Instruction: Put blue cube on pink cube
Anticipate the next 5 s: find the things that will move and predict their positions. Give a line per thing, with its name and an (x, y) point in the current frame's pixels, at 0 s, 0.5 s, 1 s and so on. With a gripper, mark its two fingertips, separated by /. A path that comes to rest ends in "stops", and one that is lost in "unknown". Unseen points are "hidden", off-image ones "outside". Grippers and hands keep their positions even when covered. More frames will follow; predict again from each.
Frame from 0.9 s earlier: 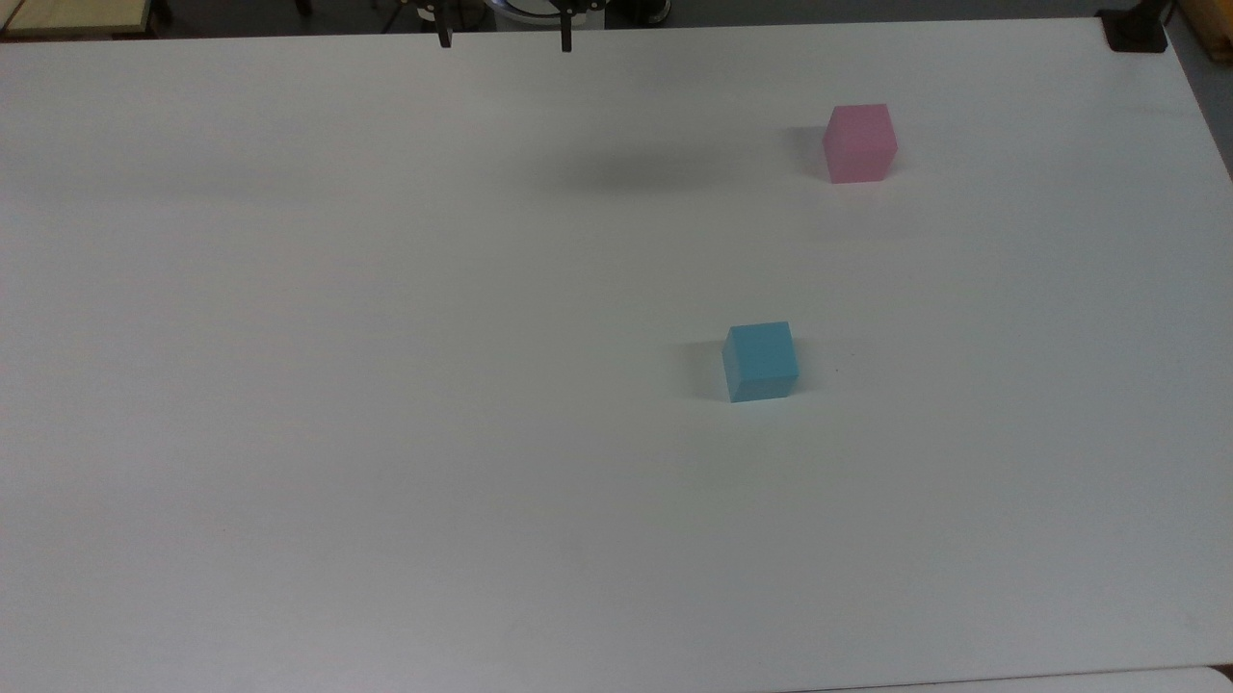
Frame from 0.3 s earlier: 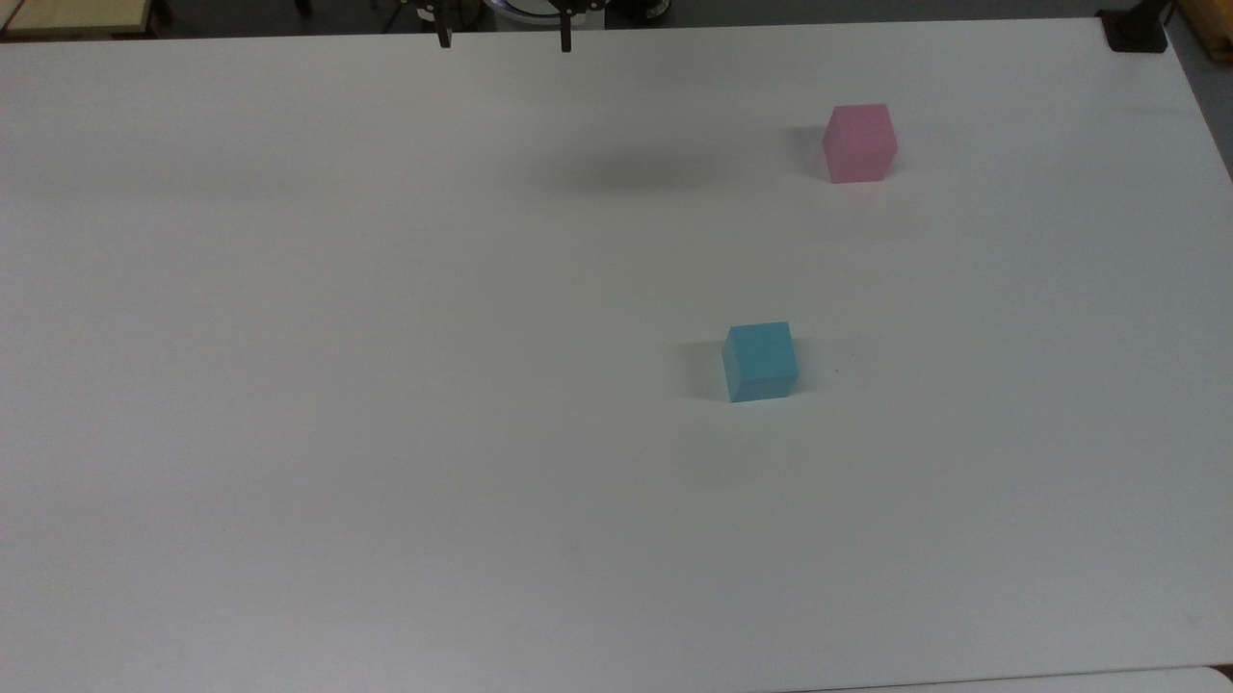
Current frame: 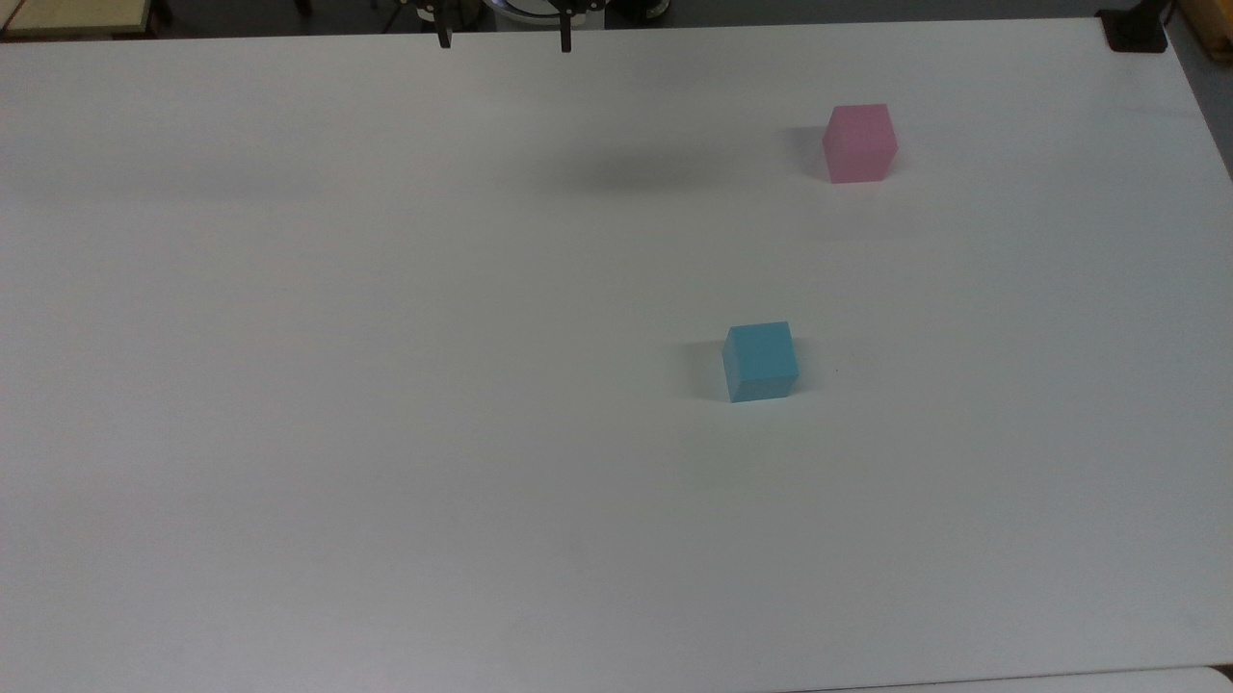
blue cube: (761, 362) (761, 362) (761, 362) (761, 362) (761, 362) (761, 362) (763, 359) (777, 333) (797, 212) (870, 108) (922, 8)
gripper: (455, 46)/(562, 50) (496, 93)/(604, 91) (654, 209)/(756, 198) (705, 320)/(793, 313) (709, 357)/(795, 350) (724, 357)/(807, 350) (736, 373)/(789, 368) (746, 341)/(803, 337) (750, 227)/(817, 224) (842, 104)/(903, 98) outside

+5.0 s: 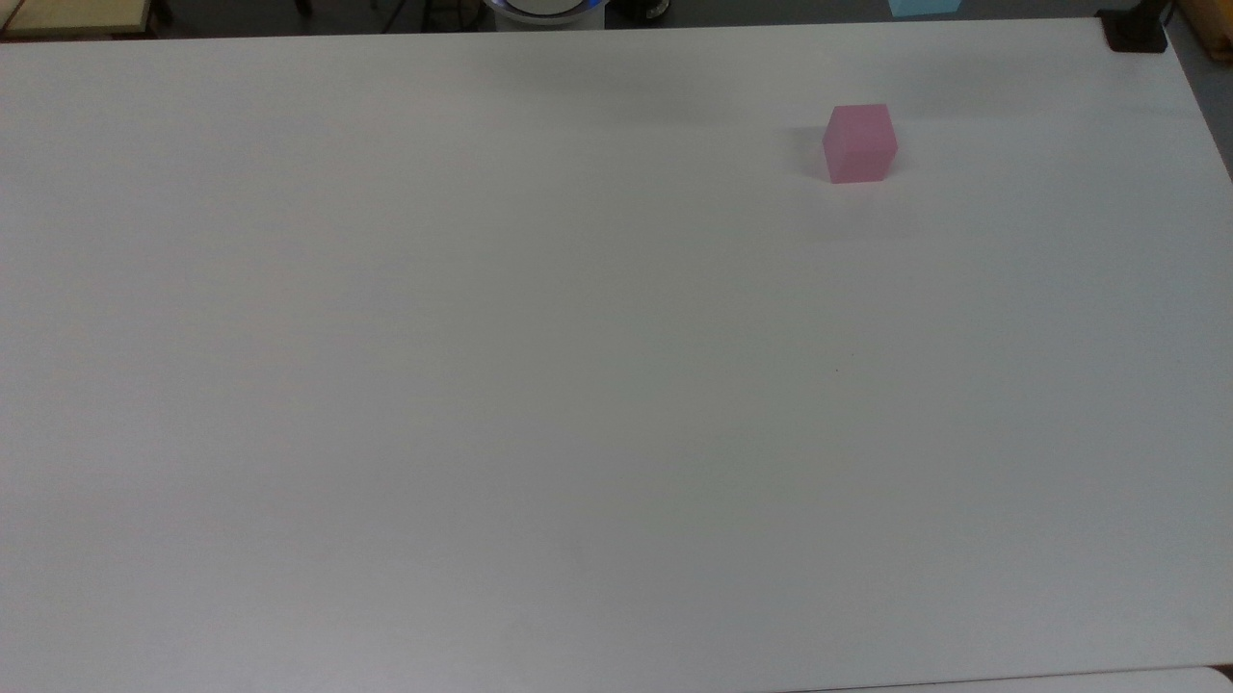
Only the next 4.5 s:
blue cube: (927, 0) (899, 12) (885, 63) (886, 85) (879, 106) stops
gripper: outside (868, 28)/(918, 25) (858, 78)/(907, 74) (862, 98)/(911, 94) (854, 122)/(903, 118) (850, 109)/(928, 104) outside outside outside unknown

